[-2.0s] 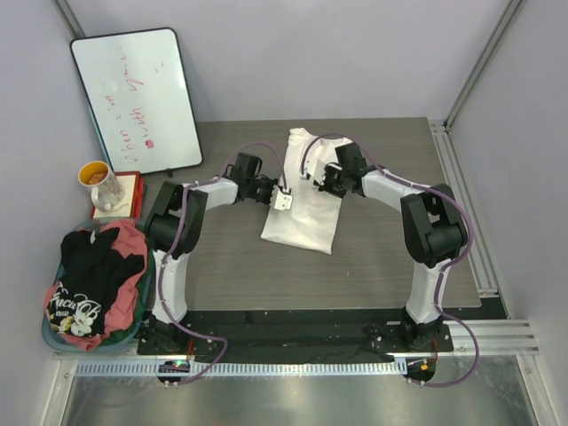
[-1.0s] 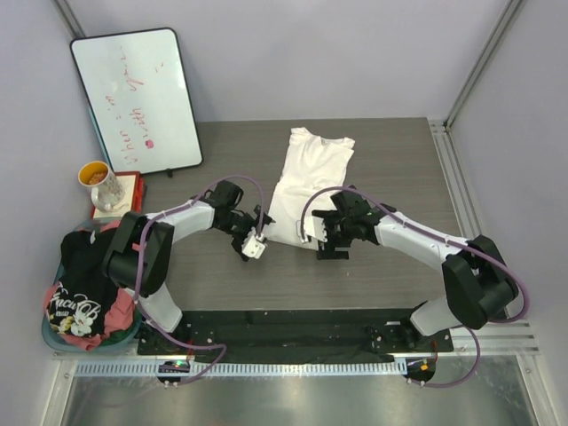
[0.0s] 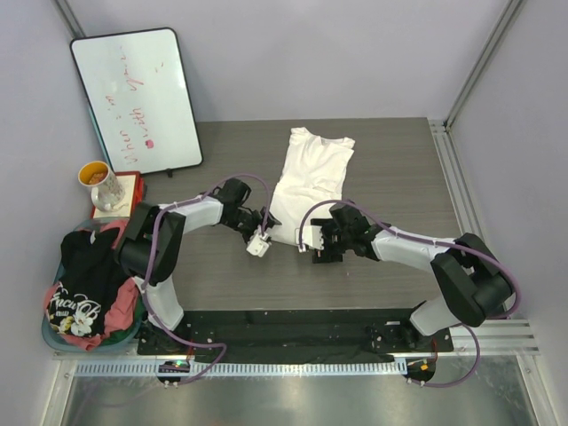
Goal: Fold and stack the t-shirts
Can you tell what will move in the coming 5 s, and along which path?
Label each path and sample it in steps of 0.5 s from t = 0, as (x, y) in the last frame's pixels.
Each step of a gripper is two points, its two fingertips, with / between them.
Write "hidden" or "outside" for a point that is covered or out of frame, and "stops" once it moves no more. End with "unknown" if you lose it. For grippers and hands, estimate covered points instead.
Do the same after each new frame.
white t-shirt: (307, 193) (308, 192) (299, 203) (293, 230) (290, 231) (292, 228) (296, 223) stops
robot's left gripper: (280, 226)/(270, 240) (275, 230)/(275, 231) (267, 244)/(267, 244) (259, 258)/(259, 258) (267, 216)/(267, 216) (270, 207)/(270, 207) (274, 172)/(269, 201) (276, 160)/(275, 188) (289, 146)/(278, 173) (288, 173)/(272, 195) (287, 175)/(276, 192)
robot's right gripper: (322, 253)/(321, 231) (322, 246)/(322, 244) (320, 244)/(319, 242) (324, 256)/(323, 255) (327, 228)/(327, 227) (330, 209)/(329, 207) (334, 204)/(336, 185) (329, 189)/(339, 169) (332, 217)/(340, 204) (339, 213)/(346, 200) (341, 217)/(346, 205)

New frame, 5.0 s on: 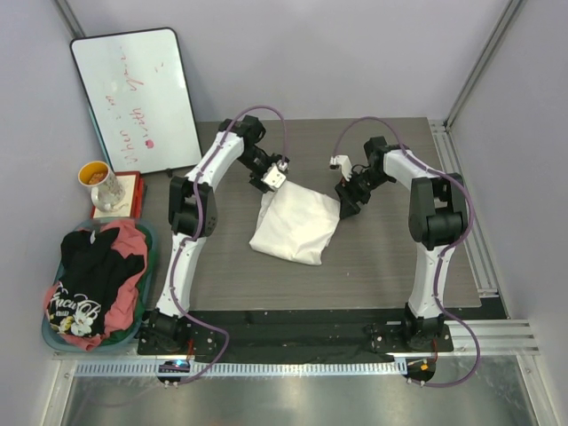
white t-shirt: (296, 223) (296, 224) (295, 225) (295, 225) (295, 223) (293, 221) (290, 218) (287, 217) (283, 216) stops
robot's left gripper: (287, 175)/(276, 192) (283, 190)/(282, 192) (283, 193)/(283, 193) (282, 192)/(282, 192) (281, 191)/(281, 191) (280, 187)/(280, 187) (273, 186)/(273, 186) (269, 186)/(269, 186) (262, 182)/(262, 182) (249, 191)/(248, 194) (240, 167)/(237, 185)
robot's right gripper: (341, 217)/(346, 205) (340, 217)/(345, 207) (336, 211)/(336, 209) (333, 211)/(337, 201) (332, 204)/(333, 203) (328, 201)/(328, 201) (325, 190)/(325, 190) (317, 188)/(317, 188) (309, 188)/(309, 188) (308, 191)/(313, 172) (318, 178)/(333, 160)

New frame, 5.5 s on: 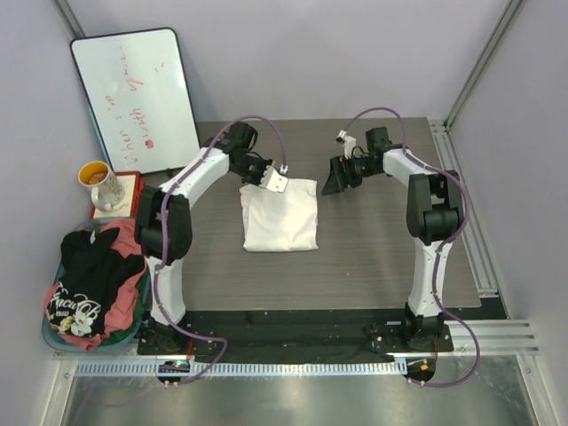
white t-shirt: (280, 216) (275, 212) (268, 206) (268, 206) (268, 206) (260, 212) (252, 216) (297, 187) (344, 162) (386, 150) (406, 147)
robot's left gripper: (270, 180)/(270, 180) (262, 202)/(262, 202) (252, 190)/(252, 190) (237, 190)/(237, 190) (234, 197)/(234, 197) (227, 201)/(227, 201) (220, 204)/(220, 204) (216, 199)/(216, 199) stops
robot's right gripper: (322, 194)/(334, 188) (319, 193)/(328, 188) (312, 199)/(321, 196) (299, 199)/(307, 195) (286, 198)/(294, 194) (277, 202)/(283, 199) (273, 205)/(274, 205) (302, 178)/(302, 178) (369, 154)/(369, 153) (410, 135)/(410, 135) (426, 140)/(431, 135)

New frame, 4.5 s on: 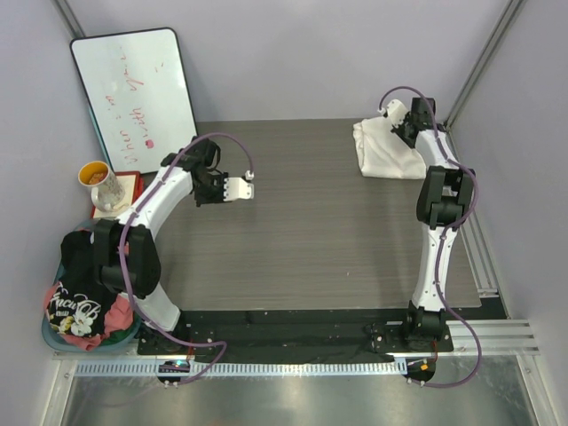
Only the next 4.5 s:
white t-shirt: (390, 149) (406, 147) stops
robot's left gripper: (214, 200)/(214, 200) (214, 202)/(214, 202) (213, 201)/(213, 201) (212, 207)/(212, 207) (211, 205)/(211, 207) (202, 144)/(224, 168) (186, 146)/(219, 157) (191, 165)/(223, 173) (192, 170)/(224, 177) (194, 171)/(225, 179)
robot's right gripper: (412, 137)/(412, 136) (424, 142)/(435, 132) (423, 138)/(446, 123) (399, 133)/(417, 115) (393, 140)/(409, 121) (397, 83)/(429, 66) (364, 176)/(392, 164) (359, 183)/(387, 174) (361, 193)/(389, 183) (366, 194)/(395, 184)

